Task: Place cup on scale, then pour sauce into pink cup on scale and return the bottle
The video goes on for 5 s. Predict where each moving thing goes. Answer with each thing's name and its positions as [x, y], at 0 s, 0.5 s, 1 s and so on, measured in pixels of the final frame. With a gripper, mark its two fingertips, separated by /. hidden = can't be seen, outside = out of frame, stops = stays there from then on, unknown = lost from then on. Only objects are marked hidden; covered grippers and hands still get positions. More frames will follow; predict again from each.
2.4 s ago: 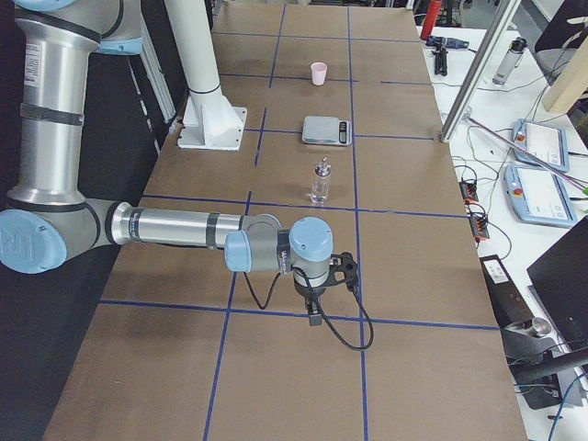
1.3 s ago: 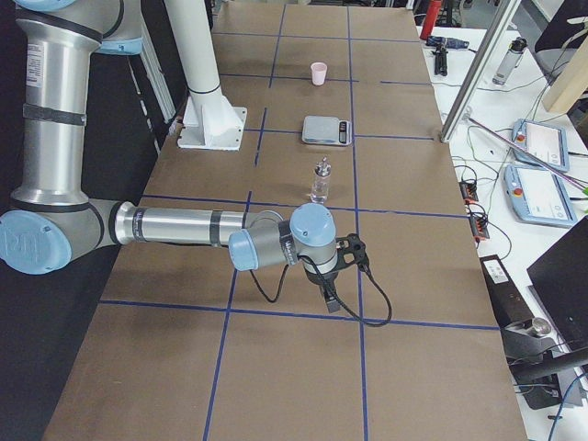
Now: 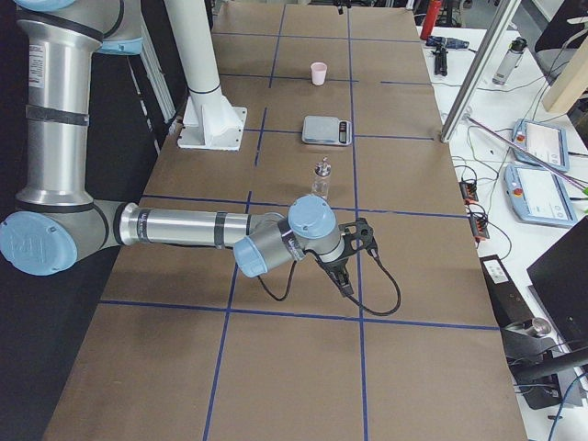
pink cup: [319, 74] [319, 74] [319, 74] [319, 74] [319, 74] [319, 74] [318, 74] [318, 74] [321, 80] [325, 91] [325, 105]
robot's left gripper: [349, 10]/[342, 16] [337, 35]/[334, 41] [327, 53]/[326, 57] [326, 58]/[325, 63] [322, 62]/[321, 66] [319, 65]/[318, 69] [318, 68]/[318, 68] [317, 67]/[317, 67] [322, 71]/[322, 71] [328, 85]/[328, 85] [329, 101]/[329, 101]

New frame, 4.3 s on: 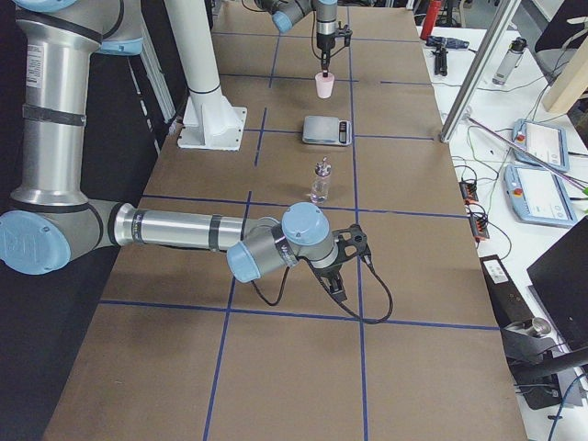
pink cup: [324, 85] [325, 99] [325, 113] [324, 115] [324, 116] [325, 117] stops
robot's left gripper: [325, 78]/[325, 78] [330, 96]/[330, 96] [325, 107]/[325, 107] [322, 110]/[322, 110] [322, 110]/[322, 110] [327, 108]/[327, 109] [329, 110]/[329, 110] [330, 109]/[329, 112] [336, 97]/[334, 107] [356, 54]/[349, 64] [374, 0]/[363, 12]
robot's right gripper: [331, 263]/[342, 294] [331, 263]/[342, 294] [332, 263]/[342, 294] [332, 263]/[342, 294] [332, 264]/[342, 294] [332, 264]/[342, 294] [332, 263]/[342, 294] [332, 263]/[342, 294] [333, 259]/[345, 289] [338, 230]/[357, 254] [327, 191]/[346, 212]

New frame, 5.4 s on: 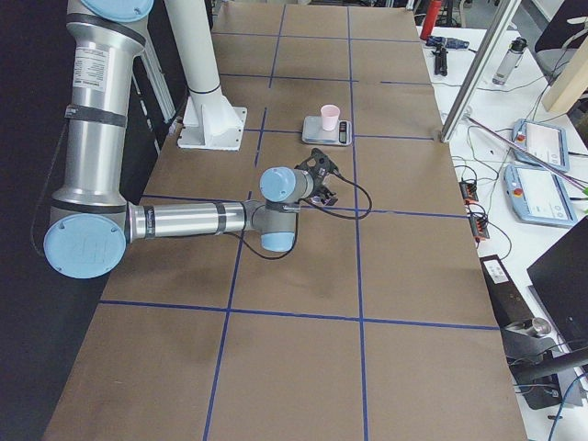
robot's right gripper: [315, 176]/[334, 195] [303, 177]/[321, 194] [300, 178]/[316, 194] [303, 183]/[317, 199] [305, 180]/[319, 195] [308, 177]/[321, 192] [309, 176]/[322, 191] [315, 175]/[328, 190] [319, 176]/[332, 191] [323, 181]/[333, 192] [323, 181]/[332, 191]

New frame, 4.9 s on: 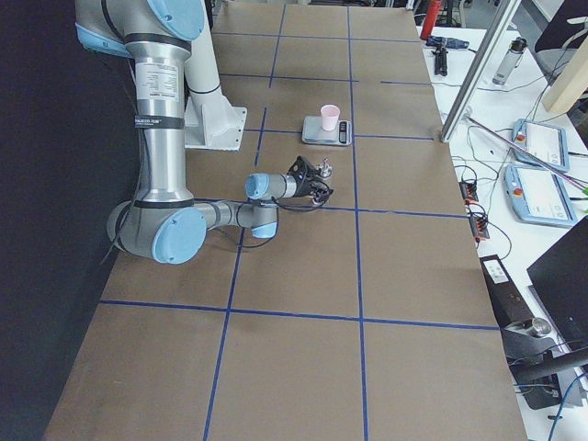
clear glass sauce bottle: [322, 183] [323, 175] [325, 161] [329, 146] [334, 134] [335, 132] [335, 130] [333, 129] stops
robot's right gripper: [323, 181]/[332, 192] [323, 177]/[334, 186] [320, 163]/[334, 170] [323, 146]/[338, 149] [329, 133]/[344, 133] [329, 129]/[345, 128] [329, 133]/[344, 132] [328, 136]/[344, 134] [326, 135]/[342, 131] stops

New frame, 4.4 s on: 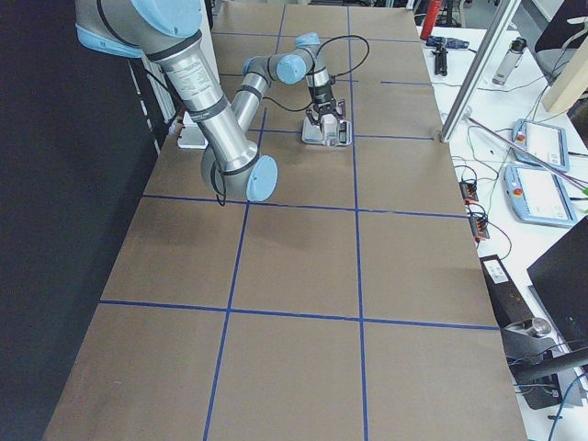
clear glass sauce bottle: [329, 128] [330, 127] [331, 126] [332, 125] [333, 124] [334, 122] stops

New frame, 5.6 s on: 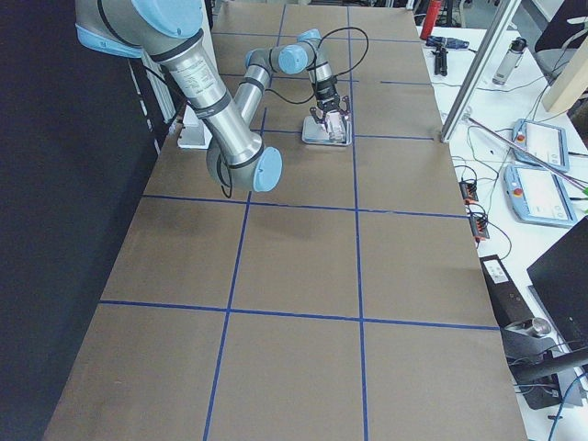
clear glass sauce bottle: [335, 124] [338, 123] [340, 124] [342, 126] [337, 139] [331, 153] [326, 165] [324, 174] stops
robot's right gripper: [329, 133]/[345, 128] [330, 129]/[346, 126] [332, 126]/[348, 124] [327, 129]/[344, 129] [323, 139]/[339, 140] [319, 154]/[336, 156] [314, 165]/[331, 168] [314, 172]/[330, 175] stops

